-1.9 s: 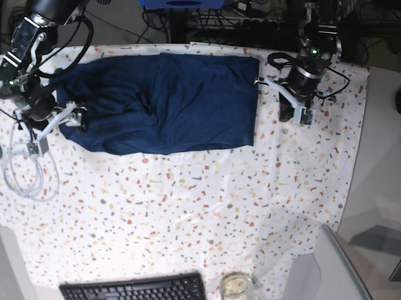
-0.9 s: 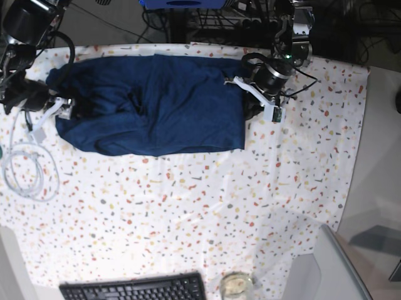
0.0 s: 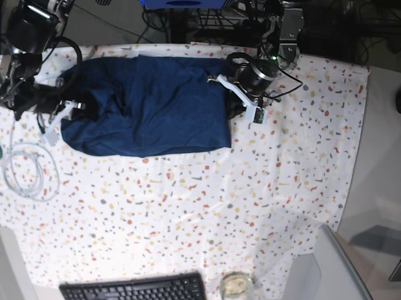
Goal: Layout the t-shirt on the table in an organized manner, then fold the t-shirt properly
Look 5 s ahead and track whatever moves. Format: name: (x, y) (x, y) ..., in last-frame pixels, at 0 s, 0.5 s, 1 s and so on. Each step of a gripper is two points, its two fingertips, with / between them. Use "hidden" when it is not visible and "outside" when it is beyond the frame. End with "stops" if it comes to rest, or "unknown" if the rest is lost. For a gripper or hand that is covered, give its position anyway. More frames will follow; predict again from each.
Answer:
navy blue t-shirt: (148, 105) (152, 105) (168, 105) (181, 106) (182, 107) (183, 107) stops
robot's left gripper: (230, 117)/(230, 117) (231, 116)/(231, 116) (229, 116)/(229, 116) (227, 115)/(227, 115) (304, 95)/(304, 95) (350, 80)/(350, 80) (350, 84)/(350, 84) stops
robot's right gripper: (93, 113)/(87, 111) (91, 119)/(88, 119) (146, 121)/(143, 122) (189, 126)/(187, 126) (179, 125)/(175, 125) (224, 104)/(203, 112) (220, 130)/(196, 141) (168, 117)/(168, 117) (223, 82)/(223, 82) (217, 122)/(217, 122) (171, 150)/(171, 150)

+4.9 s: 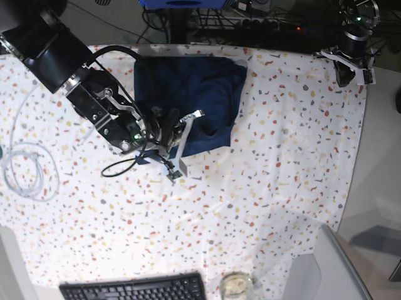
navy blue t-shirt: (185, 106) (185, 106) (185, 106) (183, 106) (181, 104) (180, 103) (180, 103) (180, 103) (177, 103) (169, 95) (171, 122)
robot's left gripper: (347, 84)/(347, 84) (347, 83)/(347, 83) (347, 84)/(347, 84) (347, 84)/(347, 84) (347, 84)/(347, 84) (285, 106)/(284, 106) (266, 107)/(239, 103) (235, 110)/(211, 108) (222, 107)/(219, 107) (203, 128)/(202, 123) (177, 159)/(177, 154)
robot's right gripper: (179, 143)/(178, 143) (155, 169)/(155, 169) (128, 173)/(127, 173) (136, 109)/(135, 109) (151, 116)/(151, 116) (149, 121)/(148, 121) (145, 118)/(145, 118) (145, 115)/(145, 115) (113, 122)/(113, 122) (90, 124)/(89, 124) (81, 111)/(80, 111)

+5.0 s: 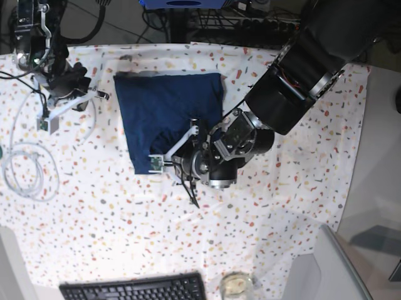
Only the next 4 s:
navy blue t-shirt: (171, 122) (164, 116) stops
robot's left gripper: (177, 159)/(177, 154) (162, 155)/(162, 151) (162, 157)/(163, 150) (159, 183)/(161, 154) (166, 208)/(168, 176) (276, 138)/(276, 138) (260, 22)/(260, 22) (238, 10)/(238, 10) (238, 10)/(238, 10)
robot's right gripper: (81, 111)/(80, 111) (78, 109)/(78, 109) (78, 110)/(78, 109) (78, 109)/(78, 109) (77, 107)/(77, 107) (46, 49)/(45, 49) outside outside outside

